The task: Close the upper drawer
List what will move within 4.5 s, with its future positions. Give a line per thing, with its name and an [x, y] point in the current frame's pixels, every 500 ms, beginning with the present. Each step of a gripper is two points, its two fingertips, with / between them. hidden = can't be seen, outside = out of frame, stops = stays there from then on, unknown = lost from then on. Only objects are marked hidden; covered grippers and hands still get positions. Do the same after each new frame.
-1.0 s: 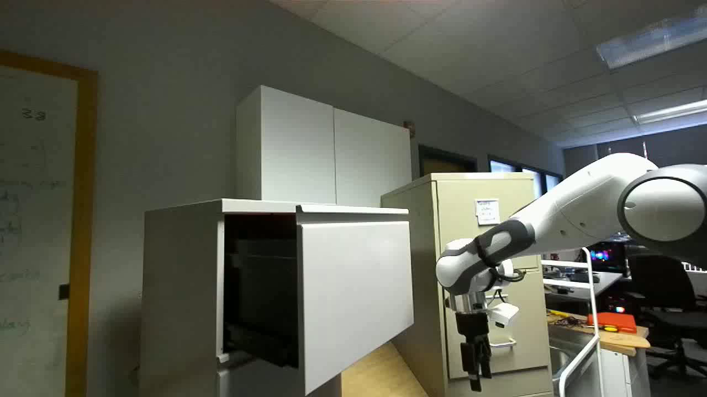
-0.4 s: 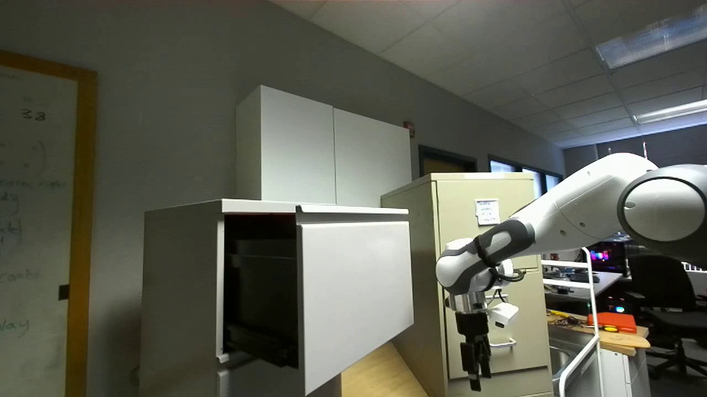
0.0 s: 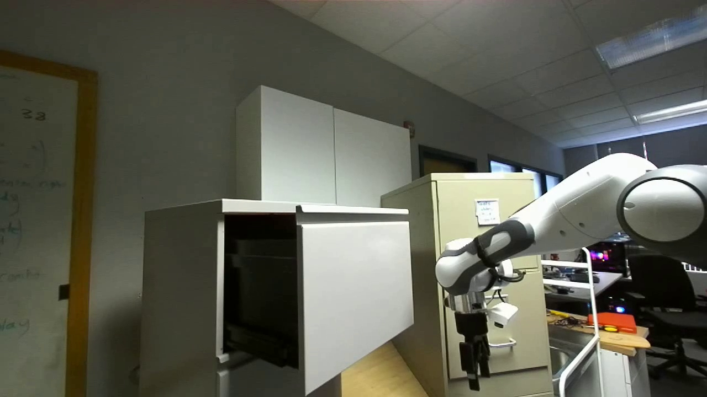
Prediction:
white cabinet drawer: [327, 289] [327, 289] [327, 289] [327, 289] [326, 289] [321, 288] [312, 287] [302, 285] [290, 283] [278, 282]
gripper: [486, 377]/[476, 389] [467, 360]/[457, 373] [446, 321]/[437, 334] [425, 300]/[422, 305] [406, 283]/[405, 284] [395, 278]/[394, 278] [376, 280]/[375, 281] [357, 278]/[356, 279] [337, 273]/[336, 274] [318, 272]/[317, 272]

